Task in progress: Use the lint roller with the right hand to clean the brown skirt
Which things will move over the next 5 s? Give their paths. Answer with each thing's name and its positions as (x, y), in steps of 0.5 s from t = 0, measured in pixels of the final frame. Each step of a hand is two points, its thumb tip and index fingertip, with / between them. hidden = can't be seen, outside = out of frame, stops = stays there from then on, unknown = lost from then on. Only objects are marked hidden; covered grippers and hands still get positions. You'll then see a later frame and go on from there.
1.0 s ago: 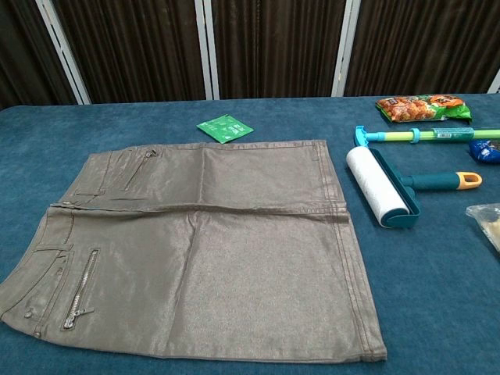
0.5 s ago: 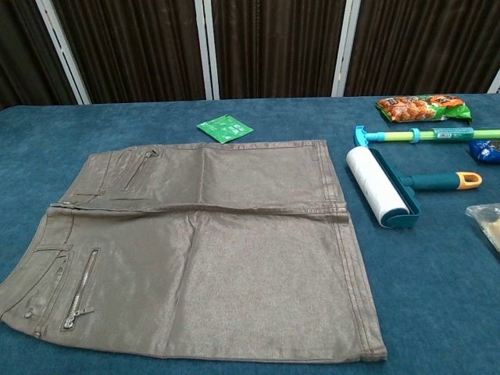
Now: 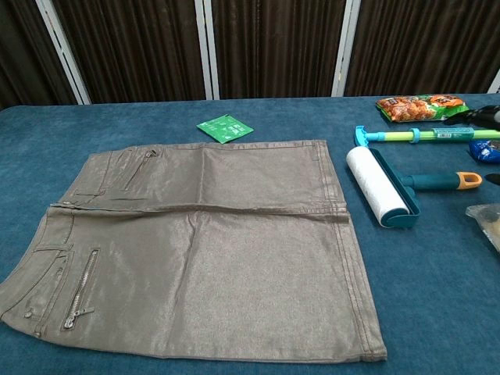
teal lint roller: (400, 186) (400, 186) (400, 186) (386, 178) (371, 159) (282, 211) (202, 296) (278, 226) (306, 207) (224, 282) (201, 298)
right robot hand: (485, 177)/(444, 122) (451, 194)/(412, 148) (432, 192)/(400, 157) (417, 171)/(403, 155) (406, 150)/(389, 133) (322, 183)/(299, 167) (244, 248)/(216, 234) (314, 191)/(291, 178) (341, 173)/(320, 161) (258, 223)/(235, 209) (236, 241)/(211, 227)

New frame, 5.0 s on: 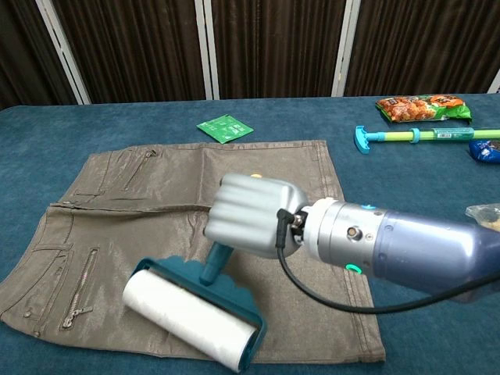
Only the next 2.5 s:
teal lint roller: (201, 298) (298, 206) (361, 175) (412, 165) (423, 167) (423, 168)
right robot hand: (236, 241)/(211, 227) (328, 170)/(309, 159) (397, 151)/(373, 135) (458, 153)/(421, 128) (494, 134)/(439, 100) outside

